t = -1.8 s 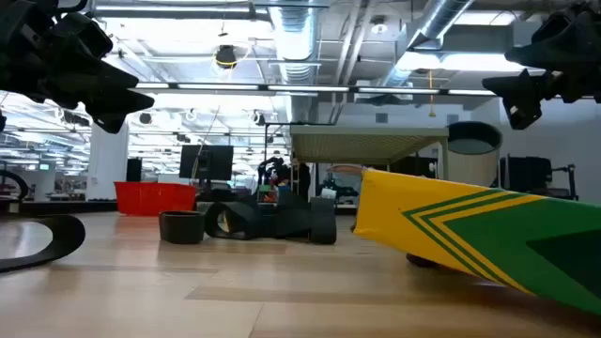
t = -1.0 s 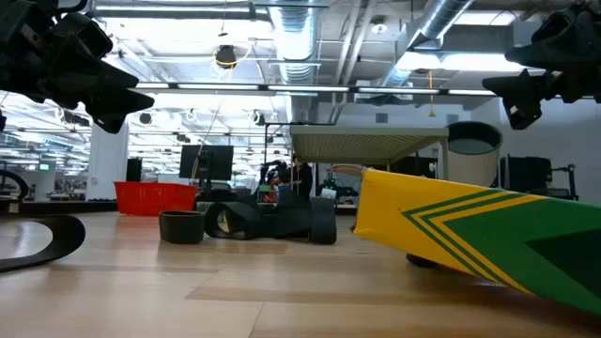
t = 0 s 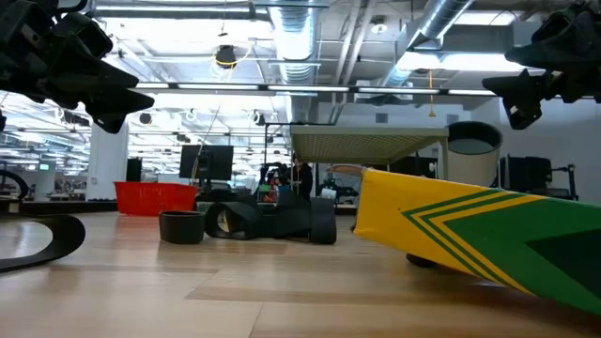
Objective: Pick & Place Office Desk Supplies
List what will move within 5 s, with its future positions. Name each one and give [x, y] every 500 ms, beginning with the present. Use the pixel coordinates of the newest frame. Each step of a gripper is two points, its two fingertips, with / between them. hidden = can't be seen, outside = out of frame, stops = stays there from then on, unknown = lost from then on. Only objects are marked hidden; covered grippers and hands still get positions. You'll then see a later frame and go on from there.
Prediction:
black rubber band ring: [181, 227] [181, 227] [181, 227] [181, 227] [181, 227] [181, 227] [181, 227] [181, 227] [181, 227] [179, 227] [185, 207]
robot's left gripper: [153, 105]/[139, 87] [162, 74]/[155, 42] [144, 71]/[146, 36] [52, 66]/[71, 19] [238, 17]/outside outside [121, 23]/outside [188, 148]/[173, 138] [188, 194]/[177, 190] [185, 223]/[177, 221] [184, 223]/[183, 222]
robot's right gripper: [505, 60]/[484, 85] [505, 60]/[484, 85] [504, 56]/[482, 79] outside outside outside outside/[507, 5] outside outside stops

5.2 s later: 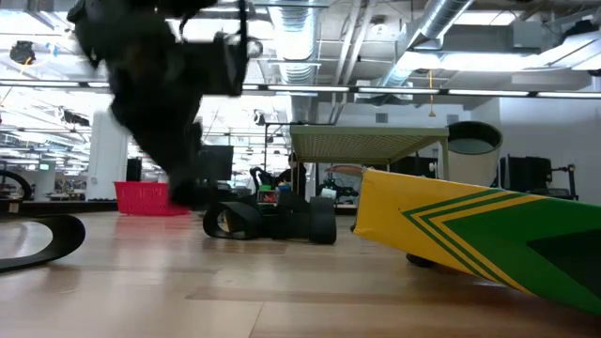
black rubber band ring: [191, 194] [187, 178] [184, 162] [175, 175] hidden hidden hidden hidden hidden hidden hidden
black rubber band loop: [248, 212] [248, 212] [248, 212] [248, 212] [248, 212] [248, 212] [248, 212] [248, 212] [248, 212] [248, 212] [252, 199]
robot's left gripper: [202, 188]/[202, 187] [255, 49]/[255, 49] [180, 145]/[180, 145] [162, 177]/[162, 177] [169, 173]/[175, 173] [201, 155]/[210, 150] [210, 101]/[206, 90] [255, 165]/[256, 160] [258, 198]/[258, 199] [247, 212]/[247, 214] [244, 222]/[244, 222]

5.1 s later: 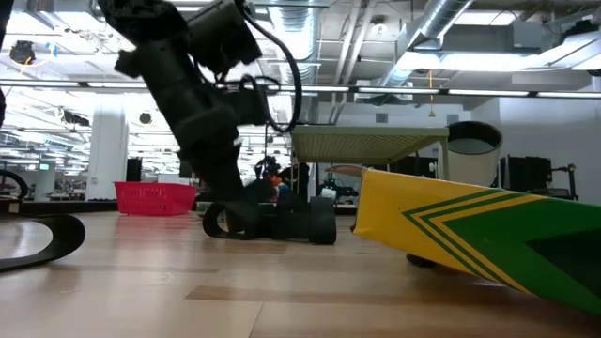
black rubber band loop: [254, 195] [178, 119] [168, 131] [164, 165] [167, 175] hidden hidden hidden hidden hidden hidden
robot's left gripper: [246, 208]/[246, 208] [167, 133]/[167, 133] [154, 127]/[154, 127] [158, 175]/[158, 175] [158, 182]/[159, 182] [157, 177]/[171, 176] [189, 65]/[184, 47] [194, 84]/[177, 58] [236, 181]/[231, 160] [256, 198]/[256, 178] [256, 199]/[257, 183]

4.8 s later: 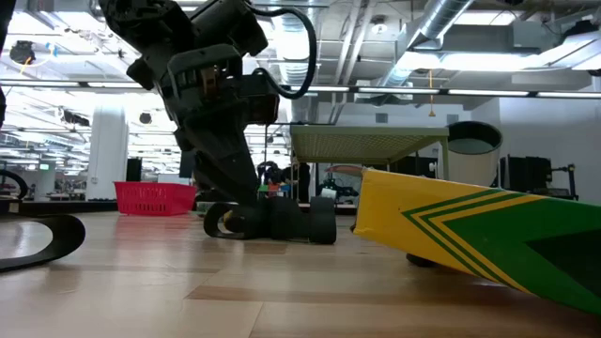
black rubber band loop: [280, 213] [272, 212] [250, 209] [240, 208] [240, 208] [243, 186] [205, 144] [161, 144] hidden hidden hidden
robot's left gripper: [254, 205]/[255, 189] [260, 191]/[259, 175] [247, 175]/[244, 162] [235, 193]/[230, 180] [236, 206]/[231, 194] [240, 190]/[240, 190] [219, 125]/[219, 125] [155, 142]/[155, 142] [170, 178]/[170, 178] [174, 171]/[183, 170] [211, 117]/[216, 106]

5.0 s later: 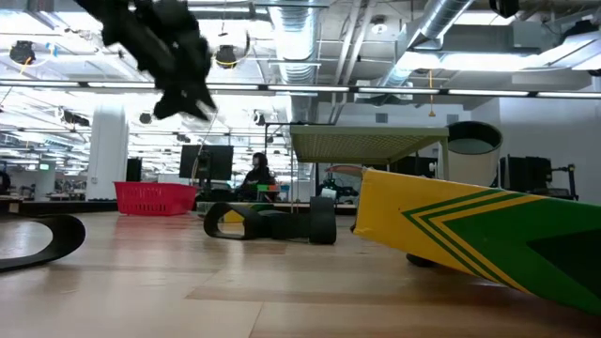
elongated black rubber loop: [30, 243] [30, 243] [30, 243] [30, 243] [30, 243] [80, 211] [230, 121] [183, 145] hidden hidden hidden
robot's left gripper: [211, 117]/[216, 106] [148, 4]/outside outside [88, 176]/outside [77, 243]/outside [138, 176]/[137, 176] [228, 112]/[228, 112] [167, 151]/[167, 151] [166, 166]/[169, 166] [166, 154]/[182, 150] [203, 97]/[208, 81]
robot's right gripper: outside outside outside outside outside/[443, 0] outside/[445, 3] outside/[445, 4] outside/[447, 8] outside/[446, 13] stops

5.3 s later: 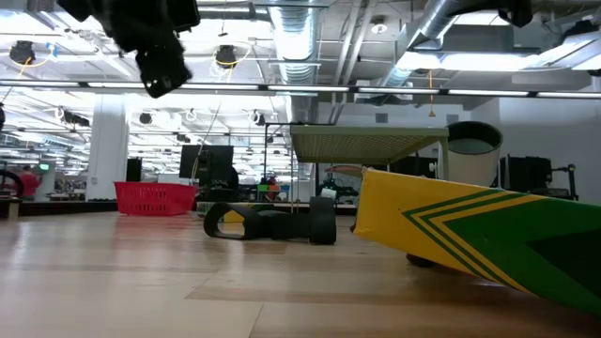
black rubber band loop: [232, 221] [232, 221] [232, 221] [236, 221] [224, 189] [207, 150] [186, 141] [168, 161] hidden hidden hidden
robot's left gripper: [189, 81]/[181, 57] [224, 149]/[204, 136] [231, 202]/[217, 201] [235, 214]/[231, 215] [234, 159]/[234, 159] [200, 121]/[200, 121] [173, 133]/[173, 133] [159, 169]/[160, 169] [161, 159]/[173, 161] [219, 105]/[213, 95] [245, 129]/[228, 103]
robot's right gripper: outside/[446, 15] outside/[446, 15] outside/[447, 15] outside/[448, 17] outside/[449, 18] outside/[450, 20] outside/[449, 22] stops

